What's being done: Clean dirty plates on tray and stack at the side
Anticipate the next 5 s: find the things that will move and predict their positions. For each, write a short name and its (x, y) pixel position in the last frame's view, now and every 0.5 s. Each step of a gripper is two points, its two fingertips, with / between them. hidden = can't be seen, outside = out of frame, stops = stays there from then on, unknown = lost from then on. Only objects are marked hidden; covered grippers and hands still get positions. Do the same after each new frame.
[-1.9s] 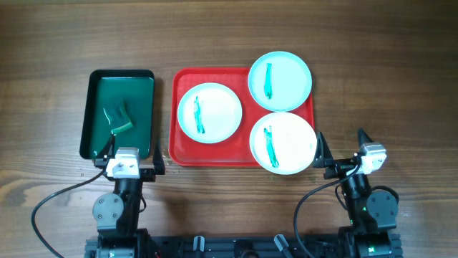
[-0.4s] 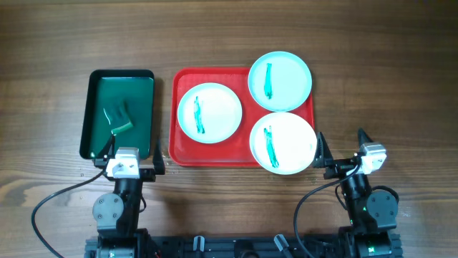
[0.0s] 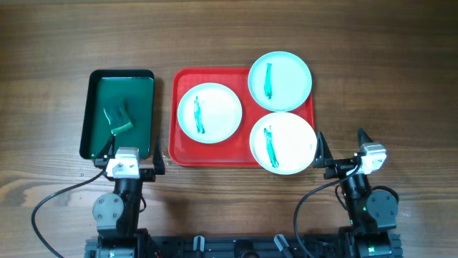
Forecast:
green sponge: (118, 117) (118, 117) (118, 117) (118, 117) (118, 117) (118, 117) (118, 117) (118, 117) (119, 117) (119, 118) (134, 109)
robot's left gripper: (115, 136)/(155, 137) (118, 135)/(158, 137) (110, 122)/(152, 124) (114, 98)/(154, 96) (136, 91)/(170, 85) (108, 98)/(144, 83) (104, 102)/(137, 87) (107, 112)/(132, 103) (112, 117)/(120, 113) (121, 118)/(121, 118) (119, 105)/(119, 105)
robot's right gripper: (320, 133)/(358, 129) (320, 132)/(357, 128) (318, 124)/(357, 116) (289, 84)/(320, 72) (260, 87)/(279, 86) (235, 105)/(248, 103) (239, 107)/(242, 107) stops

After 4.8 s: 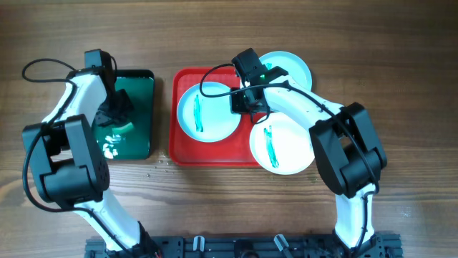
green sponge: (119, 118) (156, 96) (183, 99) (198, 108) (202, 108) (196, 102) (198, 109) (195, 122) (196, 121) (200, 119) (204, 118)
robot's left gripper: (120, 120)/(120, 120) (150, 92)/(150, 92) (191, 100)/(191, 100) (196, 113)/(196, 113) (196, 96)/(196, 96) (212, 119)/(212, 119) (187, 101)/(187, 101) (208, 112)/(208, 112) (188, 117)/(188, 117) (199, 94)/(199, 94) (206, 108)/(206, 108)

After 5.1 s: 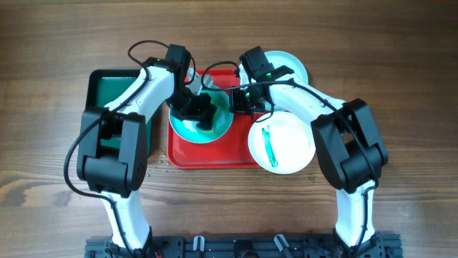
green sponge: (205, 118) (200, 100) (174, 83) (166, 83) (165, 86) (170, 87) (174, 88) stops
light blue plate: (201, 114) (202, 110) (198, 112) (214, 105) (233, 95) (246, 88) (259, 80) (298, 86) (343, 102) stops
robot's left gripper: (208, 120)/(208, 120) (187, 95)/(187, 95) (174, 82)/(174, 82) (164, 83)/(164, 83) (163, 85)/(163, 85) (163, 85)/(163, 85) (164, 86)/(164, 86) (176, 87)/(176, 87) stops
robot's right gripper: (231, 110)/(231, 110) (231, 109)/(231, 109) (225, 112)/(231, 112) (247, 110)/(247, 110) (253, 94)/(254, 94) (245, 87)/(245, 87) (249, 103)/(249, 103) (354, 80)/(354, 80) (369, 122)/(375, 127) (324, 124)/(333, 129) (302, 139)/(313, 141)

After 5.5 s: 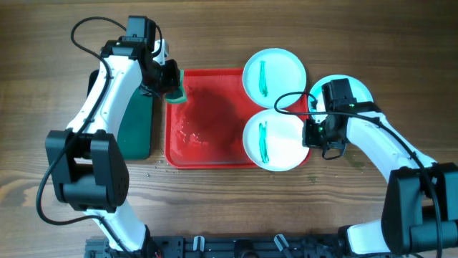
green sponge: (177, 88) (177, 88) (177, 88) (183, 97) (192, 108) (199, 108) (202, 109) (199, 117) (201, 122) (196, 127) (214, 125)
white plate: (276, 140) (244, 131) (212, 119) (204, 116) (204, 118) (203, 118) (201, 119) (200, 121) (200, 122) (203, 125) (209, 122)
robot's left gripper: (175, 86)/(175, 86) (175, 86)/(175, 86) (175, 86)/(175, 86) (184, 95)/(184, 95) (201, 114)/(201, 114) (183, 116)/(183, 116) (217, 121)/(217, 121) (188, 119)/(188, 119) (205, 115)/(205, 115) (184, 125)/(184, 125) (221, 125)/(221, 125)
robot's right gripper: (308, 142)/(308, 142) (277, 122)/(278, 122) (235, 121)/(239, 122) (234, 121)/(234, 121) (233, 121)/(234, 121) (232, 122)/(232, 122) (231, 121)/(232, 122) (230, 123)/(230, 123) (229, 123)/(230, 123) (229, 123)/(229, 124) (237, 123)/(238, 123)

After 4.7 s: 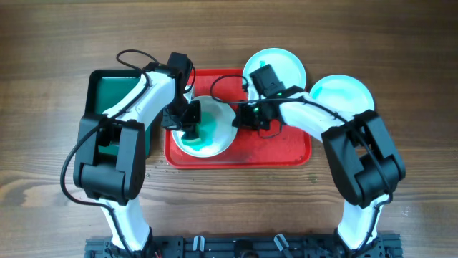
green sponge: (191, 131) (230, 120) (202, 131) (204, 137) (194, 139) (213, 107) (178, 98) (183, 99) (191, 101) stops
white plate: (205, 126) (211, 119) (206, 125) (204, 126) (204, 130) (205, 121) (212, 124) (236, 111) (251, 98) (258, 94) (244, 116)
robot's left gripper: (193, 131)/(193, 131) (234, 119)/(234, 119) (191, 119)/(191, 119) (212, 119)/(212, 119) (188, 136)/(188, 136) (215, 105)/(215, 105) (173, 94)/(173, 94) (182, 92)/(183, 92) (190, 96)/(190, 96) stops
robot's right gripper: (235, 124)/(235, 124) (239, 121)/(239, 121) (234, 124)/(234, 124) (235, 123)/(235, 123) (233, 125)/(233, 125) (235, 123)/(235, 123) (237, 127)/(238, 127) (283, 108)/(283, 108) (281, 97)/(281, 97) (276, 82)/(276, 82) (262, 112)/(262, 112)

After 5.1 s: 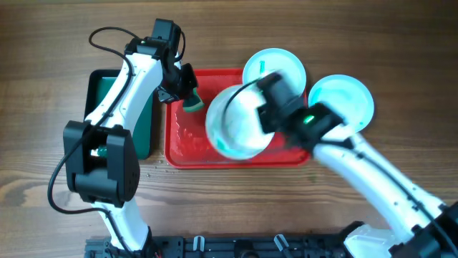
white plate: (240, 122) (280, 114) (319, 107) (342, 102) stops
light blue plate: (274, 78) (274, 78) (274, 78) (272, 78) (267, 77) (267, 79) (263, 88) (251, 102) (244, 111) (239, 111) (230, 112)
robot's right gripper: (270, 109)/(270, 109) (378, 96)/(378, 96) (354, 95)/(367, 105) (291, 101)/(291, 101) (282, 114)/(287, 115) (286, 98)/(294, 103) (268, 126)/(276, 128) (269, 119)/(283, 118) (269, 99)/(281, 95) (271, 108)/(272, 108) (249, 119)/(249, 119)

